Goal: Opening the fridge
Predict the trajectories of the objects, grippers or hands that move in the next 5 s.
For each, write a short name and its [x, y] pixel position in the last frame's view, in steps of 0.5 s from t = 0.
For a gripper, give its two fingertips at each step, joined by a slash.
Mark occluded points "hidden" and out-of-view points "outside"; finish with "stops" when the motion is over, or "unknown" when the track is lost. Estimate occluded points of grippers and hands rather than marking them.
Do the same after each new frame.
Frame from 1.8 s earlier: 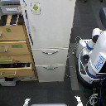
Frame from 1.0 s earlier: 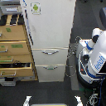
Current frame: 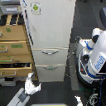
left gripper: [34, 73]/[41, 82] [33, 62]/[41, 71] [32, 53]/[40, 60] [30, 48]/[38, 53] [27, 43]/[36, 45] [26, 42]/[36, 44] [28, 40]/[37, 42] [27, 39]/[36, 40] [25, 37]/[34, 38] [25, 34]/[33, 35] [27, 32]/[35, 32]

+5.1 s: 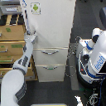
white fridge door: [49, 23] [49, 23] [49, 23] [49, 23] [48, 24] [48, 29] [50, 33] [54, 37] [58, 39] [61, 41] [64, 42]
left gripper: [27, 31]/[35, 31] [28, 33]/[33, 33] [29, 34]/[31, 34] [29, 34]/[31, 34] [29, 38]/[31, 38] [33, 53]/[35, 53] [13, 66]/[17, 70] [3, 78]/[10, 83] [0, 81]/[8, 86] [7, 71]/[15, 76] [20, 59]/[27, 63]

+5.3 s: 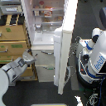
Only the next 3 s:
white fridge door: [66, 43] [67, 43] [82, 42] [92, 32] [93, 28] stops
left gripper: [30, 50]/[37, 54] [51, 36]/[59, 42] [66, 33]/[74, 40] [80, 32]/[89, 39] [82, 34]/[91, 44] [63, 50]/[71, 59] [45, 63]/[52, 71]

